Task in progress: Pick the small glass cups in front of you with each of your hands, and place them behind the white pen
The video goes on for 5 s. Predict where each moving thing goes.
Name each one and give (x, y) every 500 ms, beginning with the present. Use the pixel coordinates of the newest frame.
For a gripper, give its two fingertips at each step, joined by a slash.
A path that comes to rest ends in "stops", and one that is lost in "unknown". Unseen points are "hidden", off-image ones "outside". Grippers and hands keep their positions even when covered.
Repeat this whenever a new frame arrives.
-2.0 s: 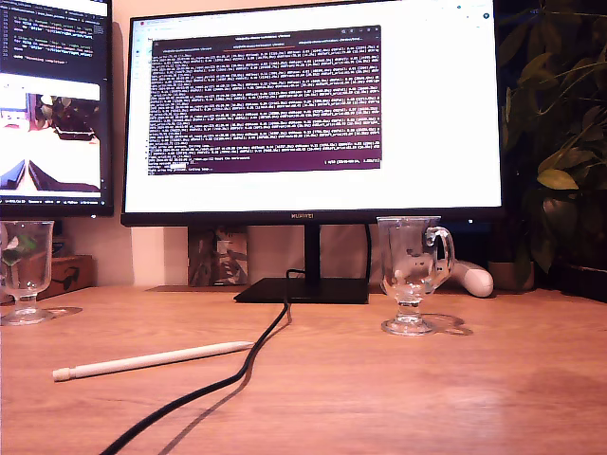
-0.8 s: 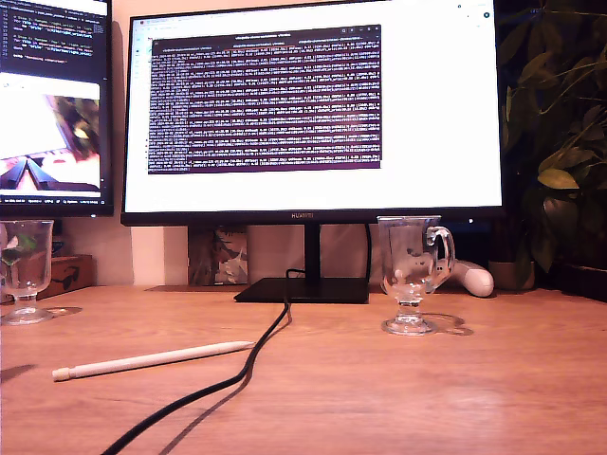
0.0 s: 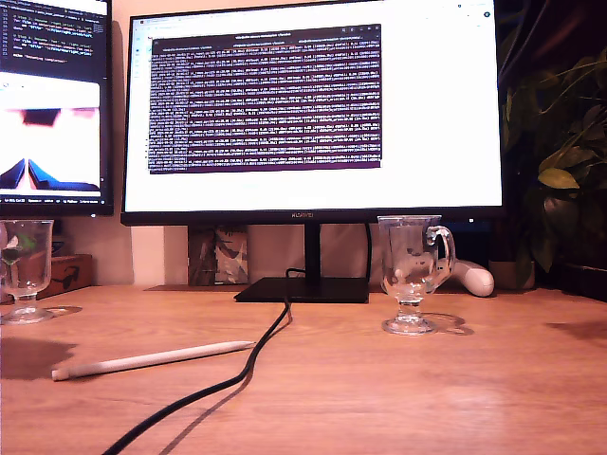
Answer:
clear glass cup with handle: (414, 272) (414, 272) (414, 272) (414, 272) (400, 270) (397, 268) (394, 266) (391, 264) (388, 262) (386, 260) (380, 258)
left gripper: outside outside outside outside outside outside outside outside outside (7, 234)/(0, 236) (2, 258)/(0, 260)
right gripper: (499, 76)/(505, 79) (477, 173)/(486, 175) (432, 214)/(470, 220) (428, 246)/(469, 248) (416, 259)/(426, 260) (413, 257)/(422, 258) (408, 255)/(417, 256) (404, 253)/(414, 254) (402, 252)/(412, 253) (399, 250)/(410, 252) (394, 249)/(404, 251)

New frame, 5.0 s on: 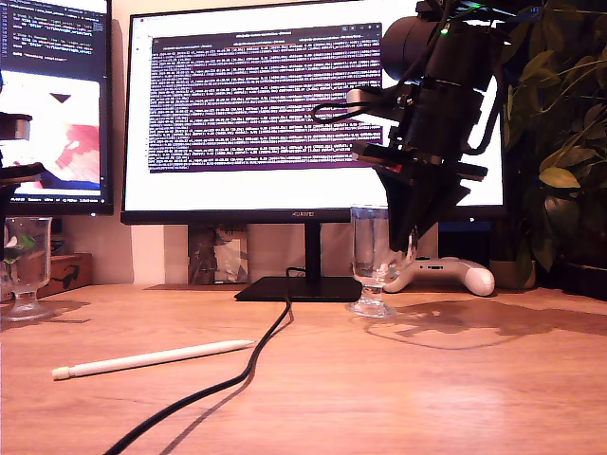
clear glass cup with handle: (380, 258) (330, 244) (279, 231) (236, 226) (219, 256) (207, 268) (207, 280) stops
clear glass cup with handle: (23, 266) (36, 258) (49, 249) (63, 233) (79, 187) (86, 168) (88, 167) (89, 167) (90, 166) (96, 151) (92, 140)
left gripper: (2, 258)/(0, 260) (18, 241)/(13, 243) (34, 224)/(26, 227) (49, 201)/(39, 204) (63, 152)/(52, 156) (69, 133)/(57, 136) (72, 132)/(60, 136) (73, 131)/(61, 136) (74, 131)/(63, 136) (77, 115)/(66, 121) (68, 106)/(60, 117)
right gripper: (394, 249)/(404, 251) (345, 236)/(356, 239) (297, 224)/(307, 226) (255, 219)/(265, 222) (239, 249)/(249, 251) (226, 258)/(237, 260) (220, 256)/(236, 258) (211, 243)/(233, 246) (211, 190)/(243, 197) (296, 166)/(314, 172) (367, 169)/(373, 171)

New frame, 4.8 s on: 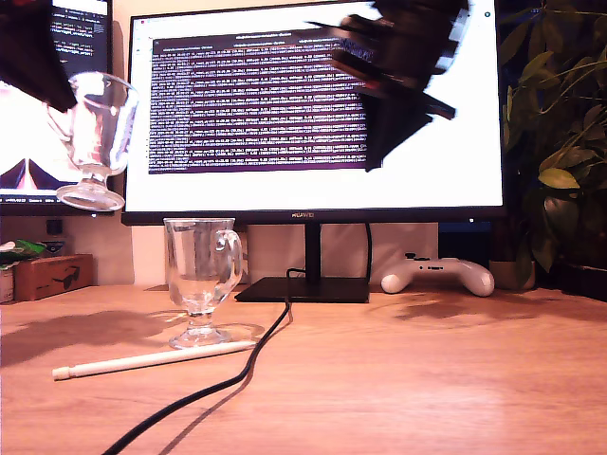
clear glass cup with handle: (95, 139) (87, 142) (89, 175) (93, 192) (102, 241) (100, 247) (96, 269) (97, 286) (104, 287) stops
left gripper: (75, 103)/(64, 112) (58, 110)/(53, 124) (62, 146)/(56, 155) (69, 163)/(63, 170) (79, 209)/(74, 216) (75, 221)/(66, 230) (68, 241)/(62, 248) (70, 260)/(64, 270) (76, 250)/(70, 260) (64, 225)/(58, 234) (24, 177)/(19, 187)

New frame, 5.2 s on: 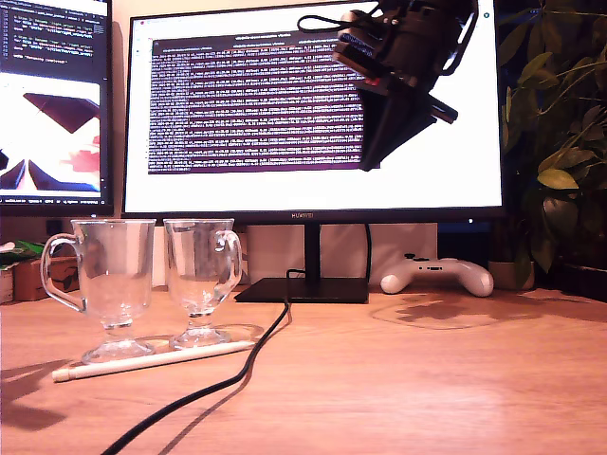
right gripper: (361, 169)/(368, 171) (417, 200)/(423, 201) (497, 159)/(505, 162) (533, 167)/(540, 170) outside outside outside outside outside outside outside

